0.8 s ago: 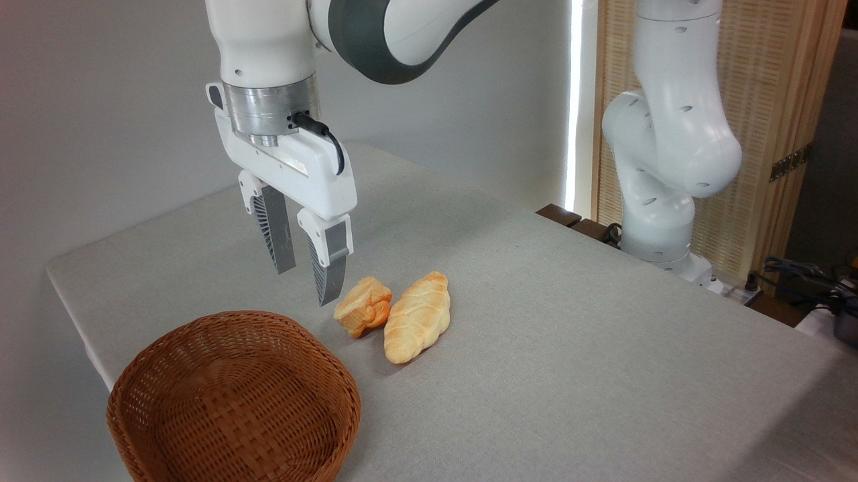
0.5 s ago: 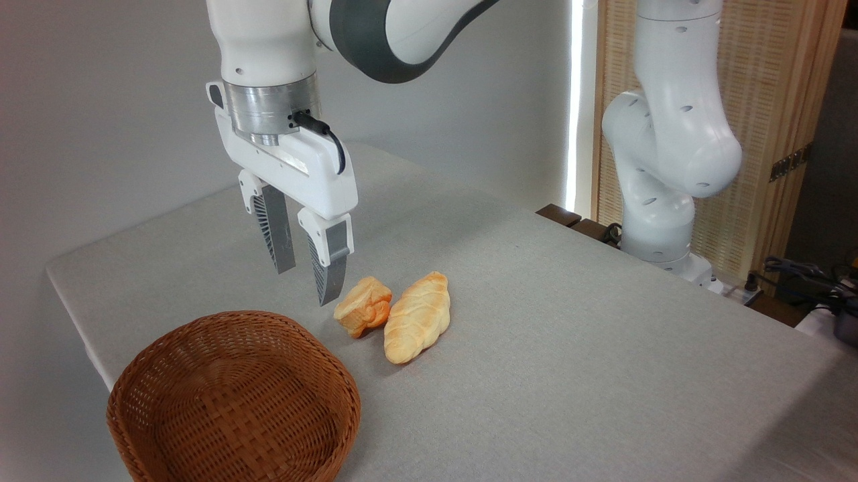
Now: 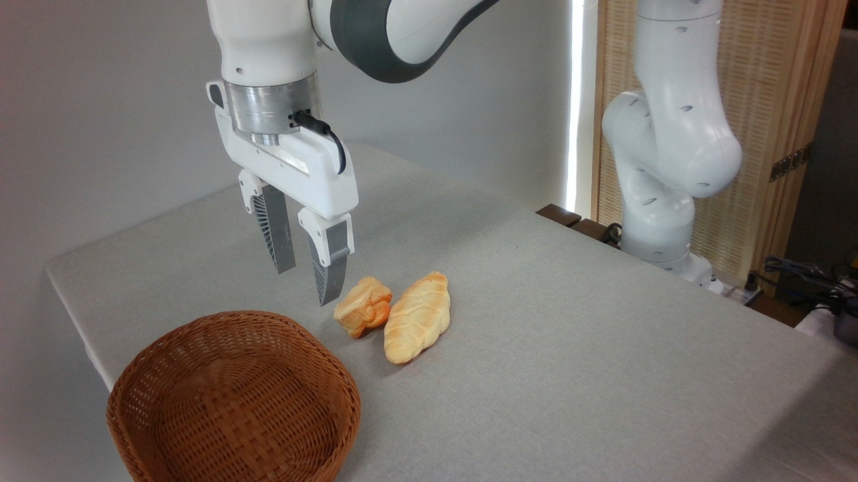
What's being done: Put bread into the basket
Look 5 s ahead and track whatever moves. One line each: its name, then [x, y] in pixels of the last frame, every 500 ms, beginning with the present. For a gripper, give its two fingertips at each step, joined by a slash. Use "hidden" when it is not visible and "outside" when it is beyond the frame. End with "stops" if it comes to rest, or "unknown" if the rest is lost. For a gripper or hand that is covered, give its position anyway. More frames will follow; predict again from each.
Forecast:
small golden bread roll: [363, 307] [363, 307] [363, 307] [363, 307] [359, 308] [354, 307] [347, 306] [327, 287] [271, 304] [262, 341] [264, 364]
robot gripper: [286, 270]/[330, 301] [305, 273]/[345, 303] [324, 275]/[360, 304] [343, 277]/[375, 305] [345, 292]/[372, 319] [341, 296]/[364, 321] [333, 293]/[354, 317] [312, 271]/[336, 297] [257, 285]/[283, 315] [242, 298]/[270, 331] [240, 305]/[269, 340]

